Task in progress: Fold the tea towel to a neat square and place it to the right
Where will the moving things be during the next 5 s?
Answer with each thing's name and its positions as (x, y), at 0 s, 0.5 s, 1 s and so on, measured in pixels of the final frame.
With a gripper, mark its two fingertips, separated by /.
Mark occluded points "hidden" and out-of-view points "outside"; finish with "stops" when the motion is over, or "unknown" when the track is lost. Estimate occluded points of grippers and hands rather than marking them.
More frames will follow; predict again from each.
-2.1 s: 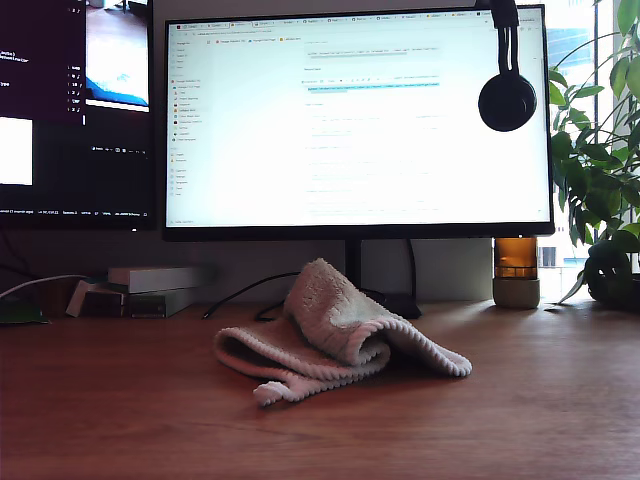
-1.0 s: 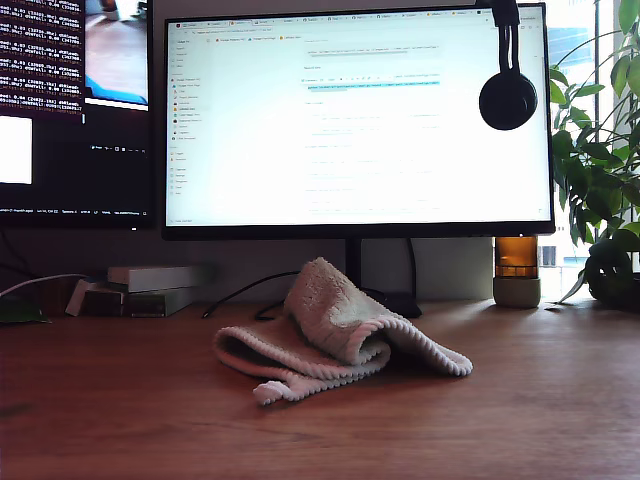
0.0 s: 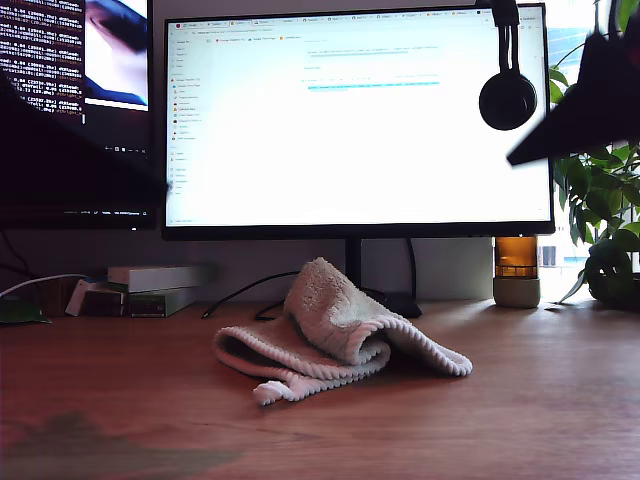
pale fluffy tea towel: (335, 336) (335, 336) (335, 336) (335, 336) (335, 336) (335, 336) (334, 334) (326, 330) (320, 322) stops
left gripper: (163, 202)/(170, 187) (277, 278)/(278, 238) (328, 333)/(328, 283) (313, 382)/(318, 336) (318, 379)/(321, 340) (315, 378)/(318, 361) (316, 353)/(318, 343) (301, 285)/(304, 276) (295, 248)/(298, 238) (294, 250)/(297, 240) (298, 243)/(301, 232)
right gripper: (512, 165)/(507, 157) (503, 199)/(497, 191) (494, 250)/(488, 242) (487, 242)/(487, 218) (485, 242)/(486, 218) (476, 240)/(477, 216) (463, 249)/(463, 222) (457, 289)/(454, 258) (444, 327)/(444, 294) (456, 315)/(461, 284) (442, 328)/(447, 299)

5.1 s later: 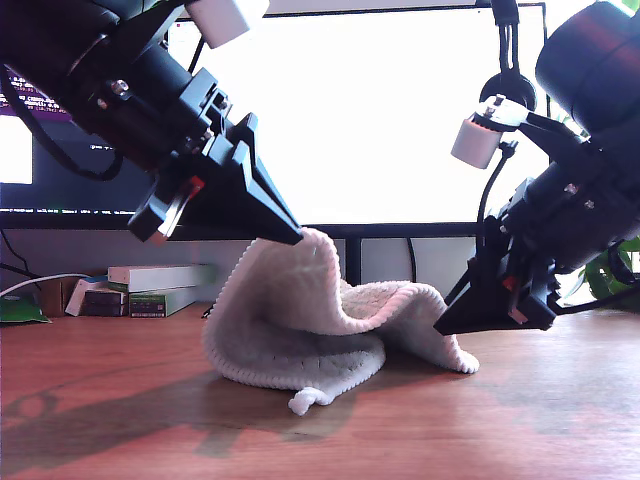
pale fluffy tea towel: (320, 320) (320, 320) (321, 314) (324, 277) (330, 206) (333, 183) (302, 205) (301, 234) (300, 250) (304, 280) (310, 325)
left gripper: (299, 241)/(302, 231) (300, 240)/(302, 231) (276, 234)/(279, 225) (254, 180)/(259, 172) (236, 67)/(241, 60) (212, 14)/(219, 9) (208, 45)/(214, 40) (200, 94)/(206, 89) (180, 117)/(187, 111) (162, 167)/(171, 161) (112, 246)/(122, 240)
right gripper: (439, 331)/(444, 302) (435, 368)/(450, 342) (466, 332)/(472, 314) (472, 245)/(472, 233) (453, 99)/(452, 88) (470, 35)/(468, 24) (421, 76)/(420, 64) (417, 119)/(416, 107) (439, 135)/(439, 122) (464, 179)/(465, 166) (511, 272)/(511, 257)

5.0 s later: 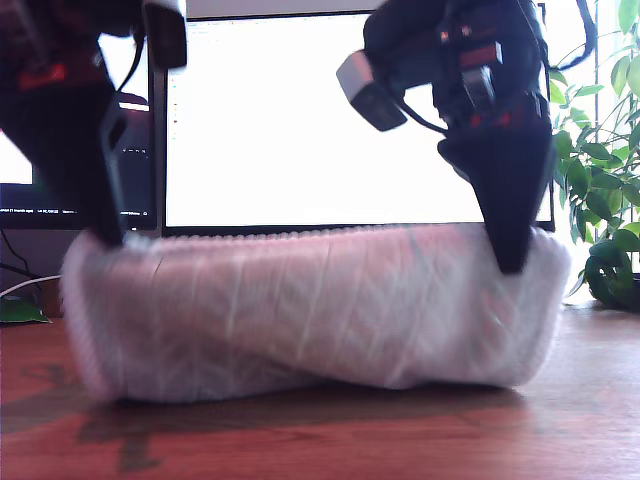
pale fluffy tea towel: (310, 325) (313, 347) (311, 389) (302, 418) stops
left gripper: (112, 246)/(122, 240) (70, 311)/(82, 302) (14, 368)/(28, 358) (11, 354)/(20, 340) (54, 279)/(62, 267) (97, 204)/(103, 194) (72, 130)/(77, 122) (76, 217)/(90, 208) (73, 313)/(98, 298) (48, 416)/(93, 382) (55, 410)/(99, 376)
right gripper: (511, 272)/(511, 257) (518, 299)/(518, 283) (529, 338)/(524, 322) (522, 328)/(512, 315) (449, 271)/(440, 260) (376, 214)/(368, 206) (387, 165)/(378, 156) (435, 191)/(421, 179) (489, 256)/(465, 237) (546, 446)/(500, 407) (537, 478)/(488, 460)

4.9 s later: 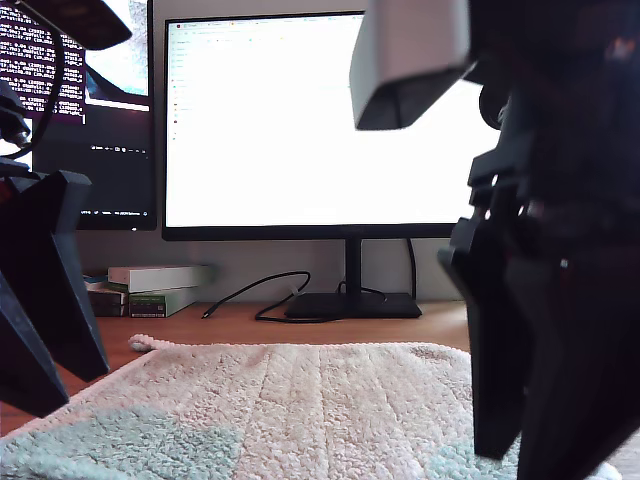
left gripper: (55, 410)/(99, 376) (55, 410)/(99, 376) (43, 451)/(89, 406) (28, 478)/(79, 438) (9, 478)/(73, 467) (22, 478)/(80, 463) (43, 478)/(86, 441) (47, 478)/(81, 444) (33, 478)/(55, 448) (15, 477)/(25, 452) (0, 476)/(0, 458)
right gripper: (538, 478)/(489, 456) (531, 478)/(486, 478) (533, 478)/(502, 477) (515, 466)/(497, 456) (465, 429)/(456, 408) (454, 398)/(448, 376) (456, 372)/(451, 352) (456, 372)/(451, 352) (484, 382)/(477, 362) (518, 396)/(511, 376) (562, 413)/(550, 391)

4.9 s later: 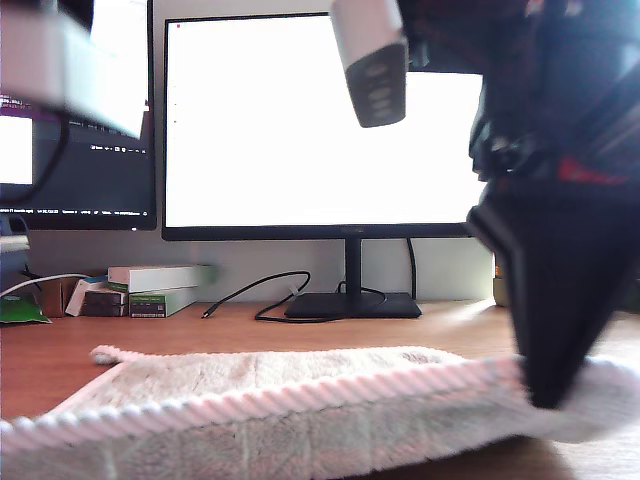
pale fluffy tea towel: (295, 416) (305, 435) (305, 407) (294, 410) (290, 398) (288, 403) stops
left gripper: (0, 475)/(0, 455) (0, 478)/(0, 470) (48, 390)/(58, 372) (95, 379)/(103, 366) (119, 351)/(126, 340) (110, 359)/(121, 337) (102, 342)/(113, 317) (121, 279)/(129, 267) (127, 268)/(135, 259) (110, 364)/(120, 354) (97, 433)/(110, 423)
right gripper: (546, 406)/(537, 386) (625, 443)/(603, 412) (469, 343)/(466, 329) (445, 367)/(442, 354) (439, 365)/(436, 352) (453, 357)/(450, 345) (427, 311)/(421, 302) (406, 285)/(411, 281) (419, 305)/(418, 297) (426, 334)/(428, 327) (431, 386)/(439, 381)

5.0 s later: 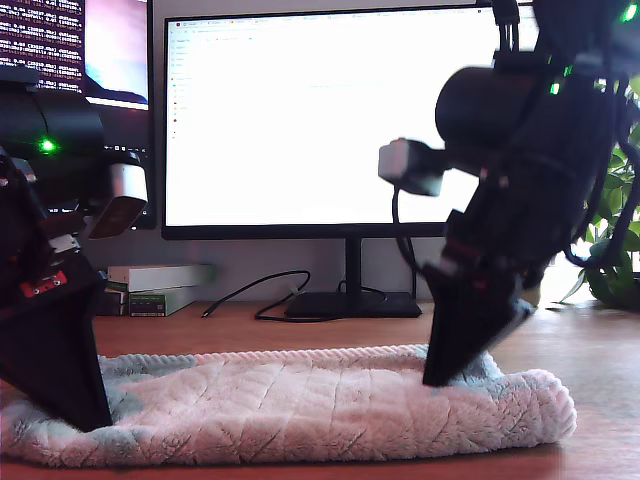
pale fluffy tea towel: (288, 407) (286, 409) (312, 393) (329, 400) (312, 407) (291, 410) (289, 410) (287, 409) (281, 408) stops
left gripper: (97, 433)/(110, 423) (99, 433)/(112, 423) (140, 385)/(151, 377) (208, 361)/(218, 354) (253, 347)/(262, 339) (275, 342)/(284, 333) (262, 343)/(270, 336) (248, 344)/(256, 338) (235, 337)/(242, 332) (229, 281)/(236, 276) (230, 224)/(237, 219)
right gripper: (431, 386)/(439, 381) (425, 389)/(434, 385) (431, 393)/(441, 388) (403, 420)/(417, 415) (354, 432)/(371, 429) (322, 435)/(339, 435) (321, 435)/(339, 434) (320, 434)/(338, 433) (314, 432)/(331, 431) (312, 429)/(326, 427) (318, 371)/(330, 369)

